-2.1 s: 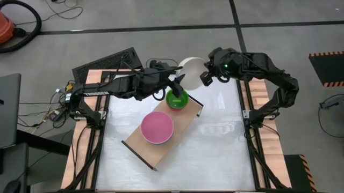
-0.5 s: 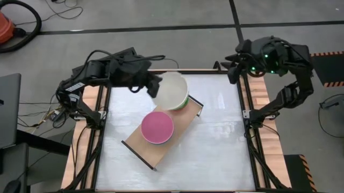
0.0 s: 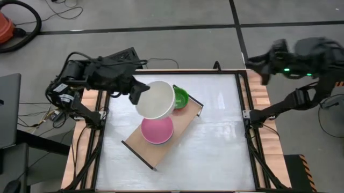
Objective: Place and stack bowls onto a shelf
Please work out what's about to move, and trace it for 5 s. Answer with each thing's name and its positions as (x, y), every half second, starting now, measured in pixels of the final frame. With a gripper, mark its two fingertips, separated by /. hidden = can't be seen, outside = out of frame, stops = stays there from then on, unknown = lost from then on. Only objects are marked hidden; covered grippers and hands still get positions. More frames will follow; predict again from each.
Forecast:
white bowl: (156, 100) (152, 120) (155, 122) (157, 125) stops
robot's left gripper: (151, 88)/(151, 88) (146, 105)/(146, 105) (149, 109)/(149, 109) (150, 111)/(150, 111) (152, 110)/(154, 113) (145, 103)/(149, 108) (156, 115)/(156, 115) (156, 112)/(156, 112) (156, 114)/(156, 114) (163, 111)/(163, 111) (157, 88)/(157, 88)
robot's right gripper: (241, 66)/(245, 61) (263, 64)/(265, 60) (256, 72)/(259, 68) (256, 71)/(260, 68) (256, 71)/(259, 68) (256, 72)/(259, 68) (256, 72)/(259, 68) (256, 72)/(259, 68) (256, 72)/(259, 68) (256, 72)/(259, 68) (260, 74)/(261, 67)

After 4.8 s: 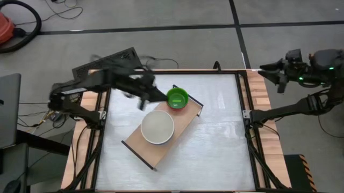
robot's left gripper: (171, 102)/(171, 102) (125, 68)/(125, 68) (113, 78)/(113, 78) (127, 96)/(127, 96) (136, 112)/(136, 112) (131, 116)/(131, 116) (133, 118)/(133, 118) (131, 126)/(131, 126) stops
robot's right gripper: (255, 72)/(258, 67) (273, 80)/(272, 72) (305, 86)/(300, 79) (243, 101)/(240, 95) (227, 117)/(223, 111) (219, 121)/(217, 115) (217, 122)/(215, 116) stops

